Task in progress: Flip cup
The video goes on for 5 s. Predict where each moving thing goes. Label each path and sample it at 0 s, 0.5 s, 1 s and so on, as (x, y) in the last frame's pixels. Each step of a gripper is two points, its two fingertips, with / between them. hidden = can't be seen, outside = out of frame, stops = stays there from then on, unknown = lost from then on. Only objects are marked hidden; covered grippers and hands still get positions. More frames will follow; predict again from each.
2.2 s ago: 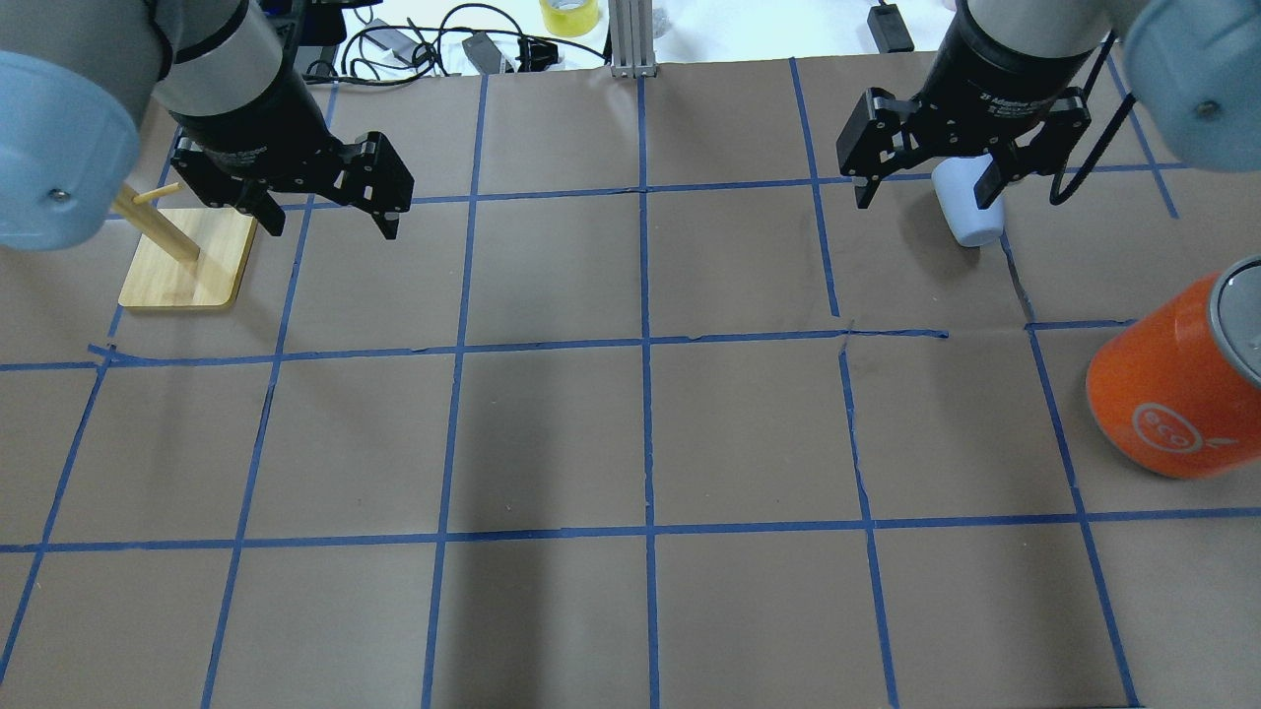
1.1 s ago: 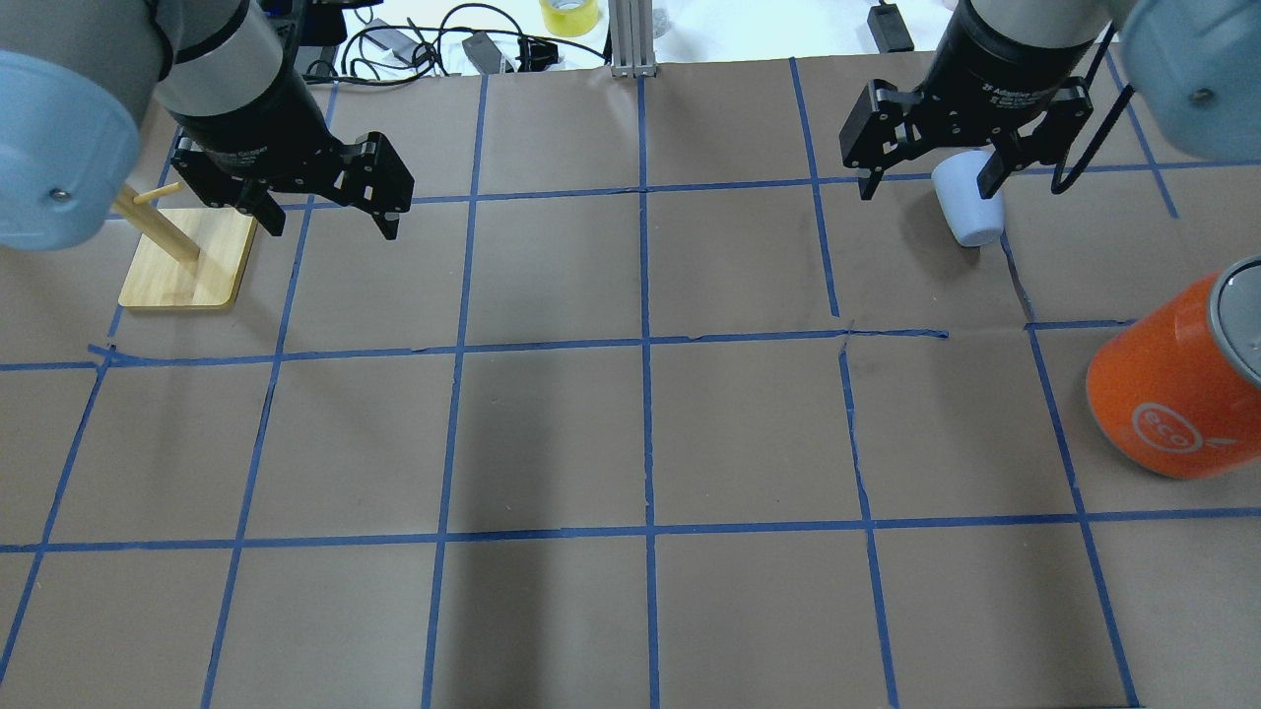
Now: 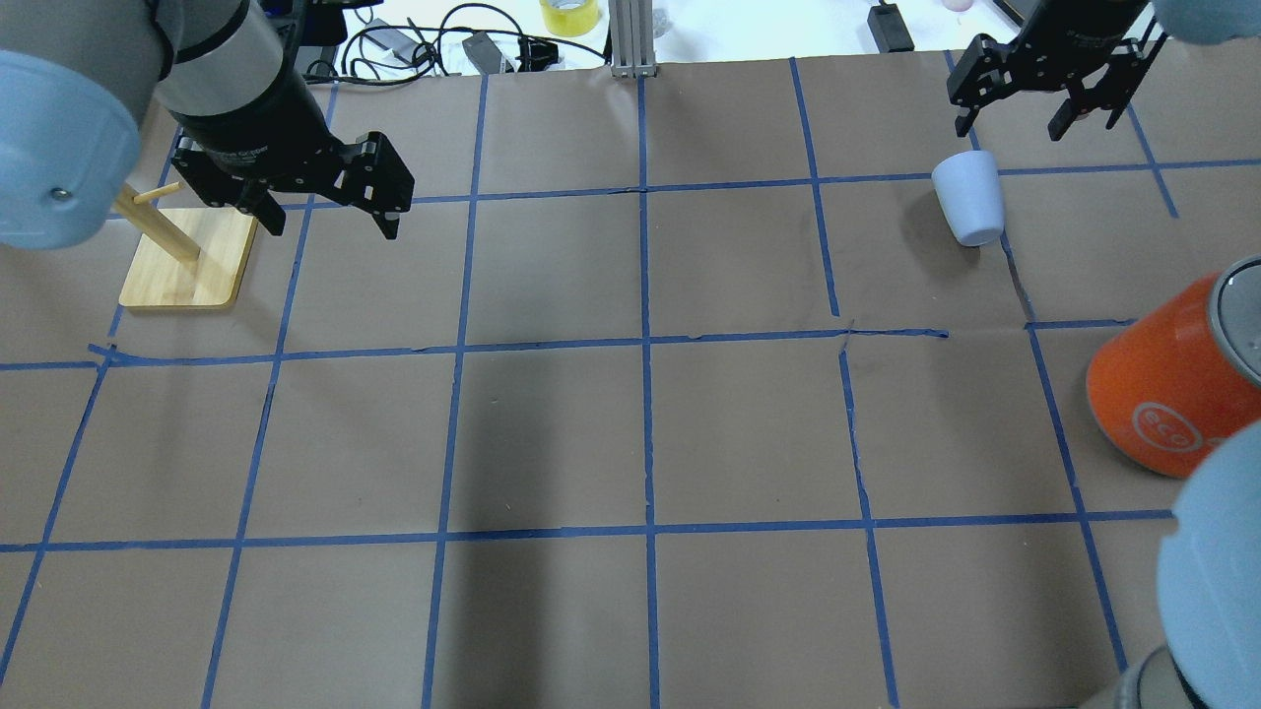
pale blue cup: (967, 199) (967, 199) (967, 199) (967, 199) (874, 188) (746, 201) (651, 235) (600, 272) (598, 292) stops
robot's right gripper: (967, 129)/(1053, 132) (960, 164)/(1030, 163) (943, 190)/(1007, 188) (939, 204)/(993, 199) (871, 187)/(922, 173) (714, 218)/(754, 184) (627, 259)/(653, 214) (595, 304)/(611, 255) (600, 325)/(607, 273) (603, 327)/(605, 275) (605, 325)/(608, 259)

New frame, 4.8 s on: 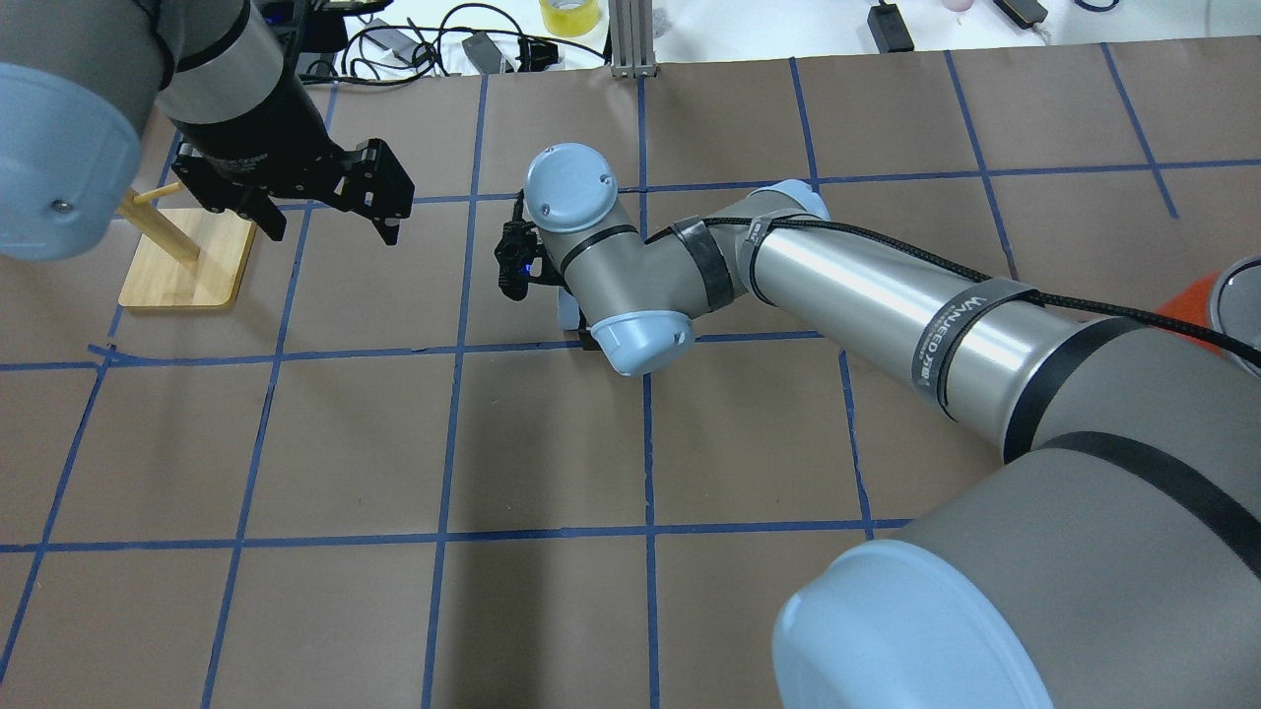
pale blue cup: (599, 293) (599, 293) (599, 293) (599, 293) (599, 293) (599, 293) (599, 293) (599, 293) (605, 291) (598, 279) (590, 241)
robot's left gripper: (287, 233)/(390, 235) (287, 229)/(389, 231) (321, 200)/(417, 194) (381, 216)/(462, 197) (470, 253)/(533, 228) (534, 280)/(584, 246) (547, 284)/(593, 250) (567, 281)/(605, 245) (582, 281)/(609, 255) (604, 264)/(608, 260) (601, 222)/(605, 218)
robot's right gripper: (604, 330)/(606, 268) (619, 309)/(627, 236) (672, 273)/(717, 195) (800, 226)/(886, 169) (869, 206)/(980, 186) (860, 201)/(974, 195) stops

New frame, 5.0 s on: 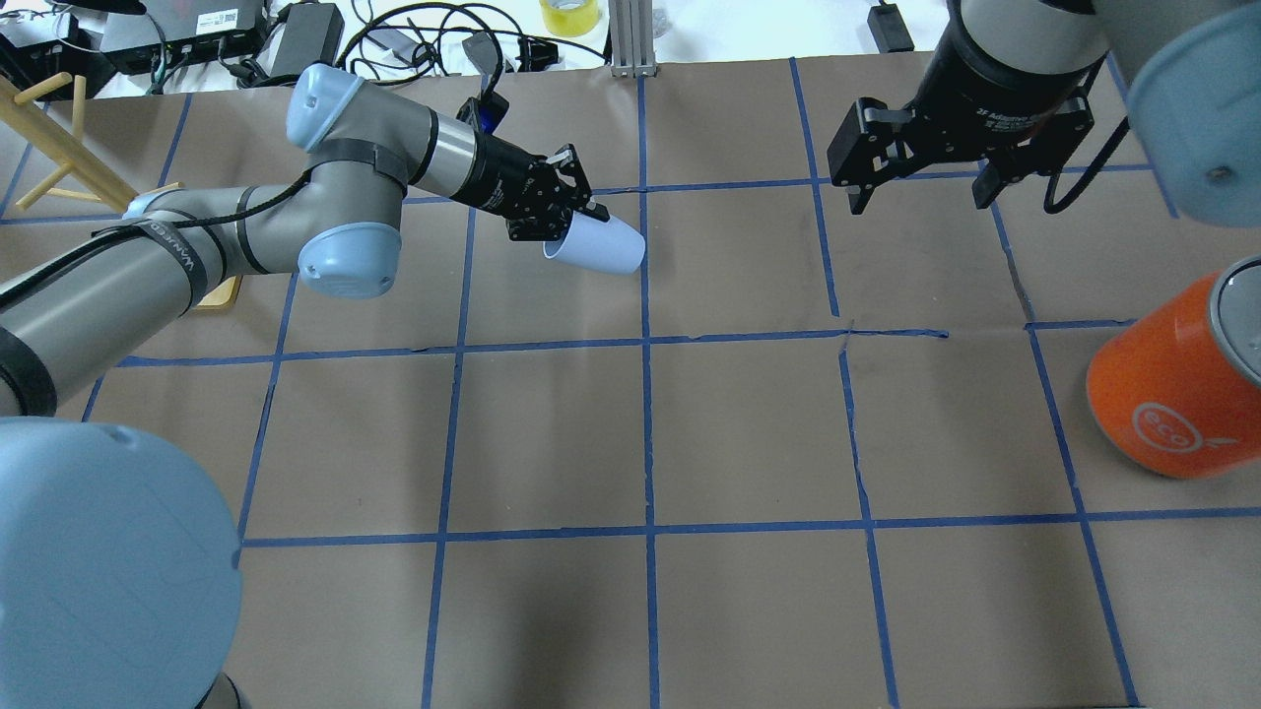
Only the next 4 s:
pale blue cup: (595, 242) (517, 221) (439, 199) (361, 178) (360, 201) (362, 220) stops
robot's left gripper: (602, 225)/(606, 221) (551, 189)/(555, 185) (453, 161)/(459, 160) (386, 167)/(393, 167) (380, 204)/(385, 204) (383, 215)/(389, 216) (379, 216)/(395, 217) (359, 202)/(403, 205) (342, 175)/(401, 181)

